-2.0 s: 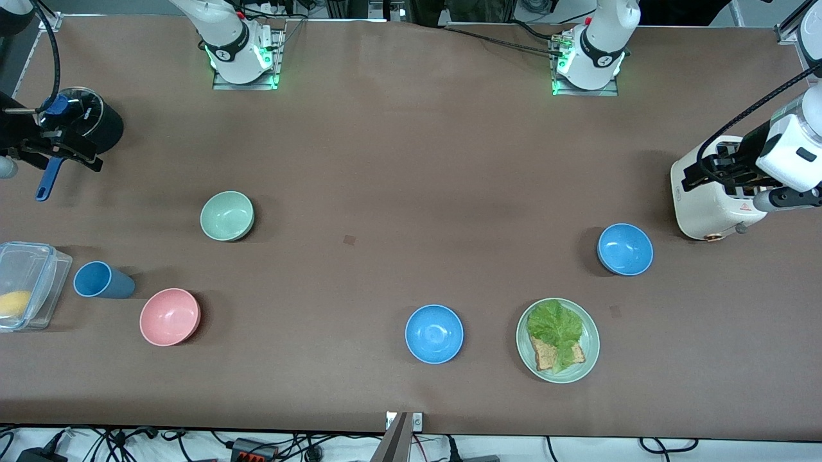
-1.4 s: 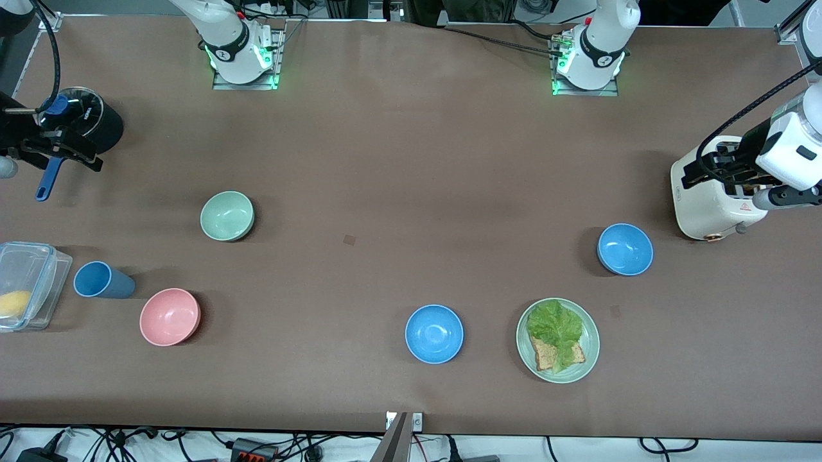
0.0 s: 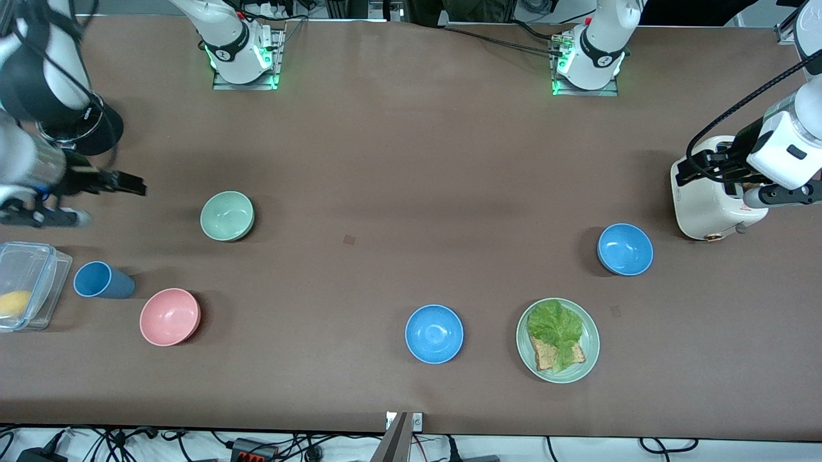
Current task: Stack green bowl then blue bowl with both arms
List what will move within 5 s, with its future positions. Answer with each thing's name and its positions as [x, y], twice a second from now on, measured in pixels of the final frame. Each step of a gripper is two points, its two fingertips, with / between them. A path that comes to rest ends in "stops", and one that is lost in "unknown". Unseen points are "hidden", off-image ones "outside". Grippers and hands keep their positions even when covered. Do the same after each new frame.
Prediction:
green bowl: [227, 216] [227, 216] [227, 216] [250, 219] [273, 222] [300, 222] [346, 210] [393, 197] [419, 191] stops
robot's left gripper: [679, 181]/[727, 177] [678, 179]/[726, 175] [676, 179]/[723, 175] [674, 175]/[721, 171] [673, 170]/[720, 166] [675, 171]/[722, 167] [675, 180]/[721, 175] [676, 196]/[719, 196] [644, 218]/[681, 221] [634, 229]/[667, 234] [636, 245]/[662, 248]
robot's right gripper: [98, 189]/[141, 190] [155, 213]/[190, 214] [178, 220]/[211, 220] [190, 218]/[211, 219] [214, 221]/[215, 221] [283, 223]/[285, 223] [368, 205]/[369, 204] [390, 191]/[391, 191] [392, 193]/[393, 193] [385, 196]/[404, 196] [322, 207]/[362, 208]

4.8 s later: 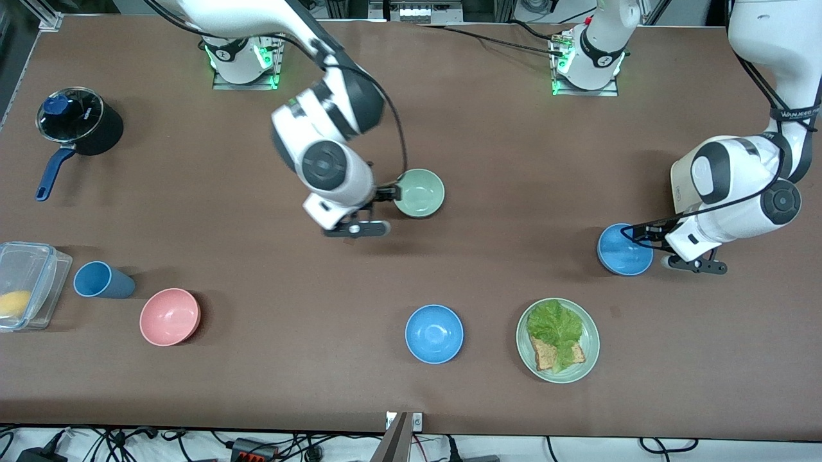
blue bowl: [625, 249] [625, 249] [625, 249] [624, 249] [619, 248] [589, 246] [533, 238] [457, 220] [427, 199] [419, 183] [419, 182]
robot's left gripper: [634, 239]/[661, 243] [640, 250]/[665, 254] [641, 252]/[656, 255] [641, 253]/[649, 255] [641, 254]/[643, 254] [638, 248]/[639, 248] [553, 231]/[555, 230] [473, 205]/[475, 204] [435, 180]/[436, 179] [435, 167]/[436, 166] [435, 165]/[436, 164]
robot's right gripper: [353, 199]/[388, 198] [260, 221]/[303, 227] [157, 229]/[201, 239] [59, 222]/[107, 228] [36, 202]/[88, 206] [56, 183]/[105, 186] [57, 184]/[106, 185] [51, 183]/[102, 184] stops

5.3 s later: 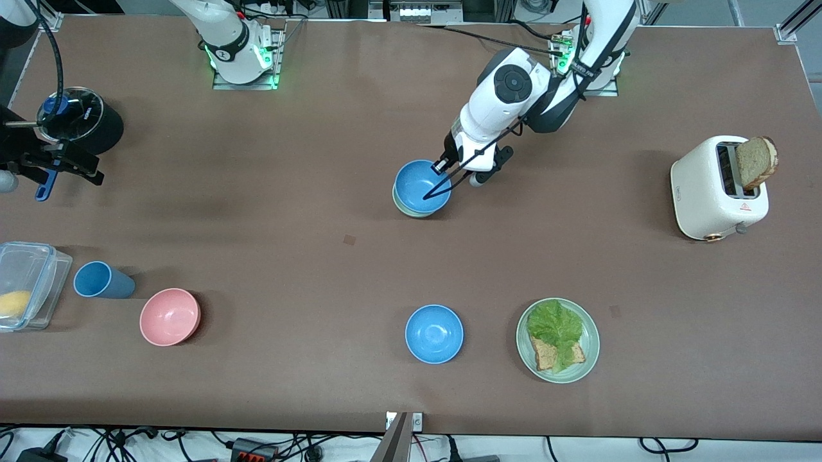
robot's left gripper: [438, 171]/[439, 170] [438, 175]/[438, 175] [437, 176]/[439, 174] [436, 180]/[445, 171] [479, 195]/[490, 186] [535, 207]/[550, 200] [607, 211]/[626, 207] [680, 212]/[703, 212] [698, 192]/[748, 195] [678, 184]/[726, 186] [685, 177]/[731, 173]

